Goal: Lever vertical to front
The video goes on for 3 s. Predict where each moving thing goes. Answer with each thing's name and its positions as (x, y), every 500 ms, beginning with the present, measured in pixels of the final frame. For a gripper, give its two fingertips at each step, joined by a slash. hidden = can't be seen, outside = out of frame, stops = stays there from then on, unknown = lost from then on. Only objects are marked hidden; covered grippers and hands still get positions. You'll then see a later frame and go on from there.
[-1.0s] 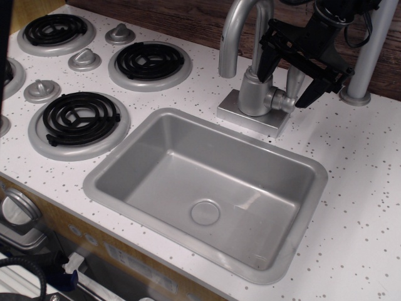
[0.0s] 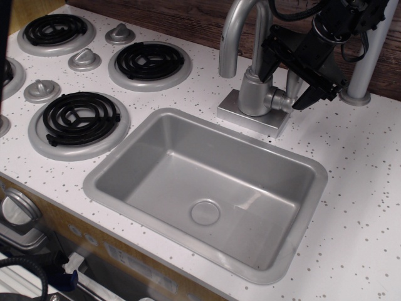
silver faucet lever: (292, 88) (292, 88) (292, 88) (289, 92) (285, 103) (281, 117) (281, 117)
black robot gripper: (261, 81)/(295, 108) (267, 71)/(300, 98) (285, 66)/(302, 80) (280, 76)/(299, 89) (270, 104)/(289, 114) (265, 122)/(284, 132) (261, 114)/(289, 128)

